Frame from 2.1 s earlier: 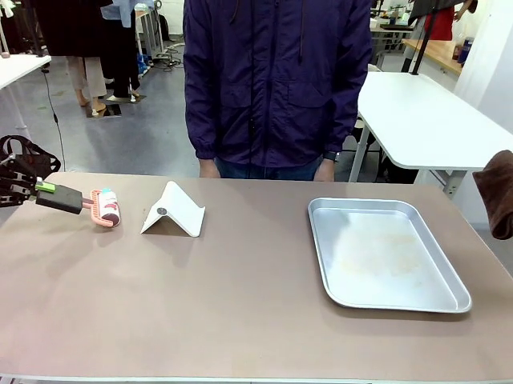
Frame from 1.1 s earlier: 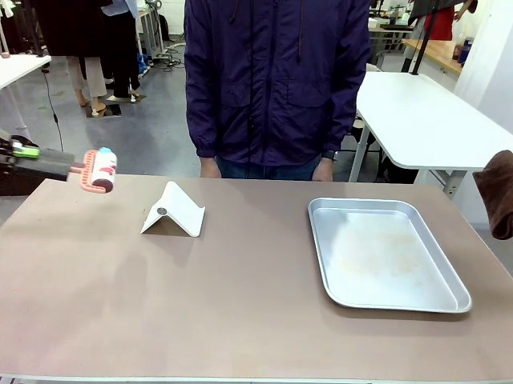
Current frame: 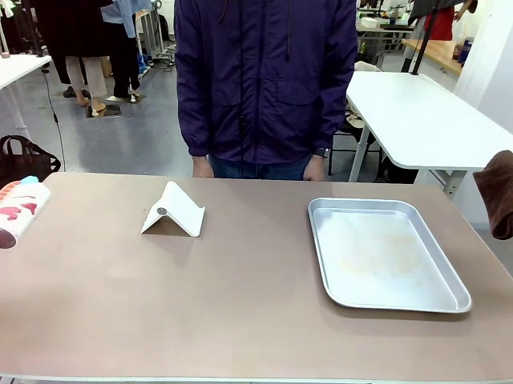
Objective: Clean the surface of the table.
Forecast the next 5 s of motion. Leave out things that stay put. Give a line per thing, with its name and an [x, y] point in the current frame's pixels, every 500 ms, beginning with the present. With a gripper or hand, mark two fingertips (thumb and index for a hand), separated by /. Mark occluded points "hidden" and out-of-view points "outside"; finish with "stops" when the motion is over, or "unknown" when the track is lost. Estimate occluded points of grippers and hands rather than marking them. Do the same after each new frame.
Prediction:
pink lint roller with black handle: [5, 210] [6, 210] [6, 210] [8, 208] [11, 206] [56, 195] [103, 185] [134, 185] [144, 184] [158, 184] [167, 196]
brown towel: [503, 193] [503, 193] [503, 193] [498, 192] [493, 191] [431, 185] [363, 184] [317, 185] [298, 191] [270, 204] [250, 224]
hand on the left: [212, 177]/[205, 183] [210, 176]/[203, 182] [211, 176]/[204, 182] [214, 176]/[207, 183] [217, 177]/[209, 183] [220, 178]/[213, 185] stops
hand on the right: [304, 178]/[311, 185] [301, 178]/[308, 184] [302, 178]/[309, 184] [305, 178]/[312, 185] [308, 179]/[315, 185] [312, 181]/[319, 187] [318, 183]/[324, 189] [319, 183]/[326, 189] [319, 182]/[325, 189] outside outside
robot's left gripper: outside outside outside outside outside [8, 170]/[9, 181] [74, 159]/[71, 168] [112, 157]/[108, 164] [112, 157]/[108, 164] [141, 158]/[135, 163] [152, 168]/[145, 173]
robot's right gripper: outside outside outside outside outside [436, 175]/[437, 171] [363, 172]/[363, 168] [309, 179]/[309, 176] [310, 181]/[309, 178] [267, 196]/[266, 192] [248, 217]/[246, 214]

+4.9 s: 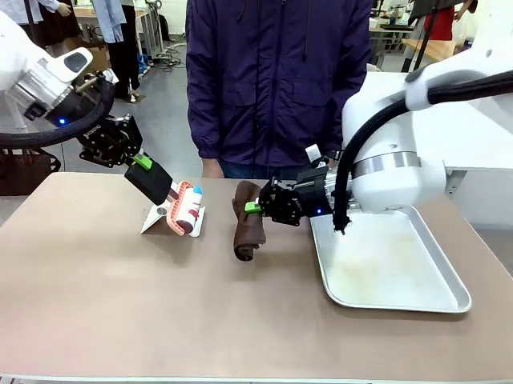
pink lint roller with black handle: [166, 195] [172, 199] [172, 199] [174, 198] [176, 199] stops
brown towel: [248, 221] [256, 236] [262, 237] [265, 236] [265, 237] [265, 236] [267, 237] [271, 240] [275, 242] [280, 245] [281, 247]
robot's left gripper: [150, 168]/[143, 172] [159, 172]/[151, 176] [160, 172]/[152, 176] [162, 173]/[155, 177] [163, 175]/[156, 179] [166, 179]/[159, 183] [166, 180]/[159, 184] [168, 177]/[155, 185] [171, 172]/[144, 188] [169, 168]/[141, 184] [160, 158]/[131, 176]
robot's right gripper: [248, 212]/[247, 210] [260, 225]/[257, 223] [269, 229]/[266, 227] [272, 226]/[269, 225] [271, 227]/[268, 225] [270, 227]/[268, 226] [273, 228]/[270, 226] [275, 230]/[268, 225] [287, 233]/[264, 218] [294, 236]/[268, 221] [303, 227]/[272, 218]

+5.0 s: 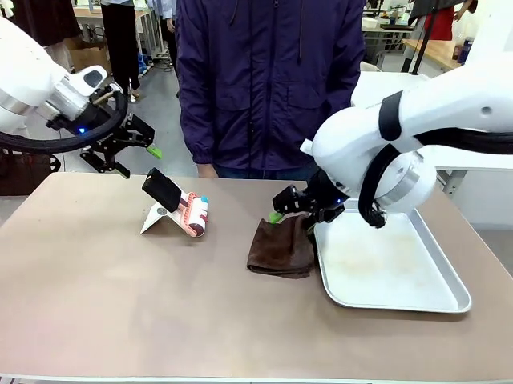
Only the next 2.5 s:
robot's left gripper: [160, 158]/[131, 176] [119, 142]/[92, 167] [81, 156]/[65, 188] [64, 179]/[60, 209] [52, 154]/[56, 187] [53, 155]/[57, 188]
robot's right gripper: [303, 227]/[272, 218] [315, 195]/[288, 174] [345, 205]/[335, 174] [411, 202]/[427, 160] [428, 214]/[444, 173] [426, 214]/[443, 173]

